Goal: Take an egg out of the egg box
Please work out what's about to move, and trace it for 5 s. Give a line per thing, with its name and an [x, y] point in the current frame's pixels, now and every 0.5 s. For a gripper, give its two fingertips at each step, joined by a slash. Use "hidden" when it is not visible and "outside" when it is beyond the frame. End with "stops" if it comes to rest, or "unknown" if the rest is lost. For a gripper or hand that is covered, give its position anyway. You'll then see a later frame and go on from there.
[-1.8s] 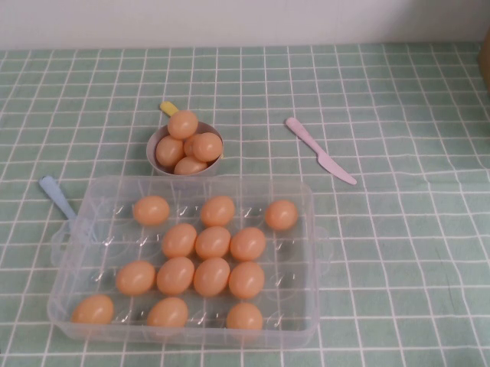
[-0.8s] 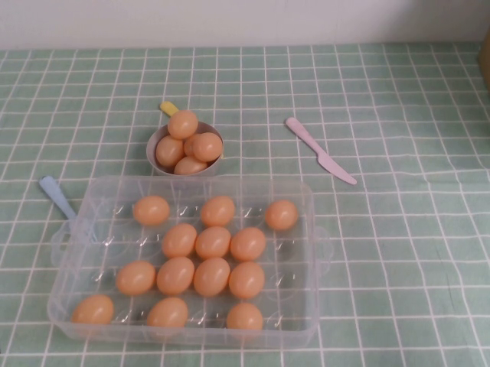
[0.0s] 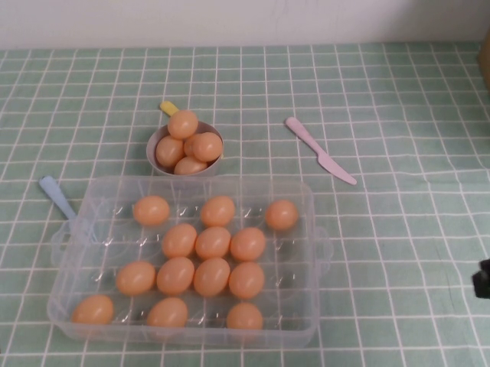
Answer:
brown egg: [245, 320] [245, 320] [245, 320] [245, 320] [245, 320] [245, 320] [245, 320] [245, 320] [247, 320] [249, 288] hidden
robot's right gripper: [488, 286]/[488, 286] [321, 283]/[321, 283] [237, 291]/[268, 280] [225, 307]/[267, 297] [220, 311]/[263, 303] [225, 307]/[267, 303] [224, 315]/[266, 312] [223, 322]/[265, 318] [229, 324]/[263, 320] [235, 308]/[267, 304] [194, 194]/[224, 188]

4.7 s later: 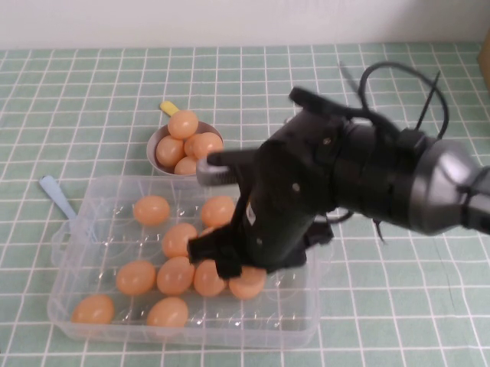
brown egg: [250, 267] hidden [168, 144] [168, 149] [168, 152] [168, 153] [168, 153] stops
robot's right gripper: [230, 273]/[262, 268] [173, 162]/[202, 155] [151, 142]/[178, 135] [159, 152]/[183, 144] [158, 155]/[181, 147] [157, 151]/[181, 143] [157, 148]/[181, 140] [157, 148]/[181, 139] [157, 148]/[183, 138] [157, 150]/[185, 139] [160, 142]/[190, 130]

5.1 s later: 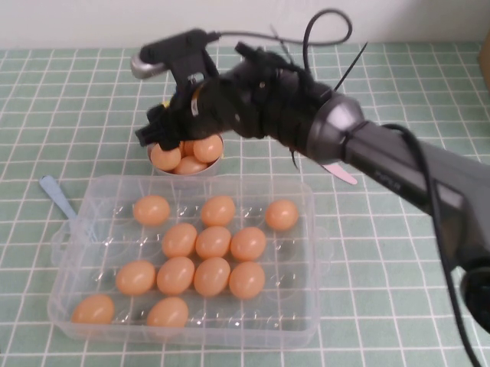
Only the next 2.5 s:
robot's right gripper: [158, 130]/[189, 118] [182, 143]/[186, 140] [279, 191]/[279, 191] [425, 280]/[425, 280] outside outside

